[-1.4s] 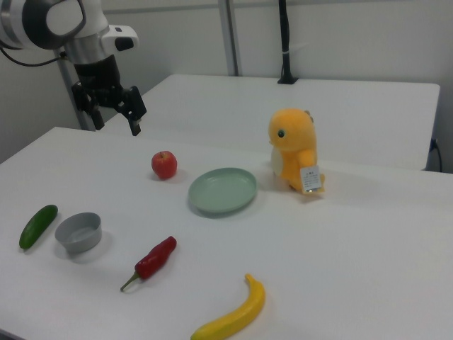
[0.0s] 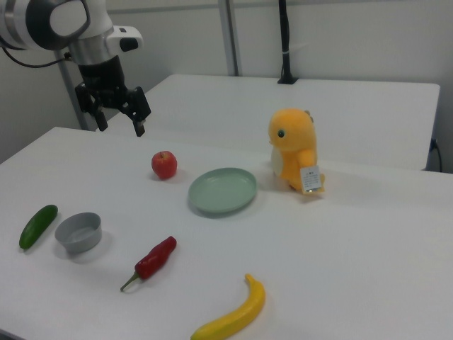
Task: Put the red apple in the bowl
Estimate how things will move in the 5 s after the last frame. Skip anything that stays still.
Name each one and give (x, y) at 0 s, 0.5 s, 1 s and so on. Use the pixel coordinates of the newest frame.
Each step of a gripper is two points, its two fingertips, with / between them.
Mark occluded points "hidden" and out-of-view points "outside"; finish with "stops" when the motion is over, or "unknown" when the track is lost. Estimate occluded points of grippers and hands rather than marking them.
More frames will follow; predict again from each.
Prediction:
red apple: (164, 165) (164, 165) (164, 165) (164, 165) (164, 165) (164, 165) (164, 165) (164, 165) (164, 165) (160, 152) (153, 133)
gripper: (140, 135)/(106, 130) (151, 115)/(117, 112) (162, 111)/(131, 107) (164, 123)/(136, 118) (166, 142)/(140, 139) (173, 152)/(149, 149) (174, 157)/(150, 156) (173, 160)/(150, 159) (173, 164)/(152, 164) (172, 163)/(154, 164) (173, 140)/(154, 141)

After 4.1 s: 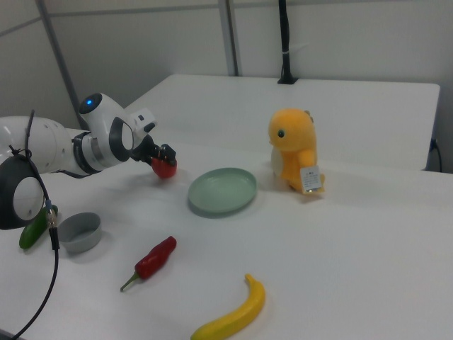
red apple: (164, 165) (158, 146) (151, 128) (143, 112) (112, 133) (91, 164) (81, 188) (79, 202) (76, 217) (74, 226) (73, 232)
gripper: (172, 164)/(153, 164) (173, 162)/(154, 163) (170, 130)/(151, 130) (152, 110)/(132, 108) (127, 125)/(106, 121) (104, 165)/(77, 160) (85, 199)/(56, 196) (78, 213)/(52, 211) (85, 218)/(61, 215) (89, 226)/(64, 223) (89, 221)/(59, 216)

